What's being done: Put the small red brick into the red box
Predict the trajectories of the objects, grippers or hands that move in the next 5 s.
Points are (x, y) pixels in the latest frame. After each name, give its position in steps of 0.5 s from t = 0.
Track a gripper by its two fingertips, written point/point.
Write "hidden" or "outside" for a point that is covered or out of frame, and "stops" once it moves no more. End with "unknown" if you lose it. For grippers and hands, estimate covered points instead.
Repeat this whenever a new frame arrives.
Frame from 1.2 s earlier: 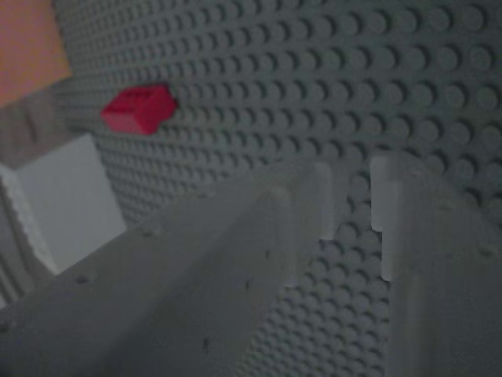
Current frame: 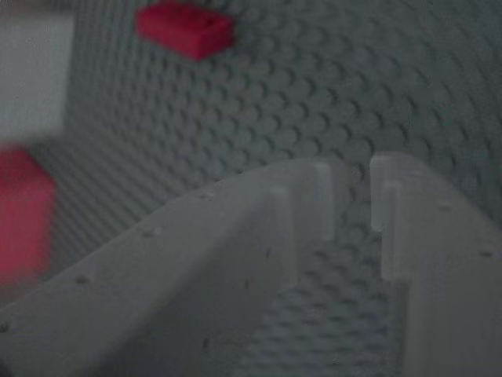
small red brick: (185, 30) (260, 76) (278, 100) (282, 118) (298, 139) (320, 161) (331, 158) (338, 148) (344, 140) hidden hidden
white gripper: (344, 181)/(377, 179) (224, 175)/(377, 179) (197, 174)/(377, 179) (193, 174)/(377, 179) (223, 176)/(377, 179) (275, 179)/(377, 179) (283, 179)/(377, 179) (280, 178)/(377, 179) (284, 178)/(377, 179) (317, 179)/(377, 180) (344, 181)/(377, 181)

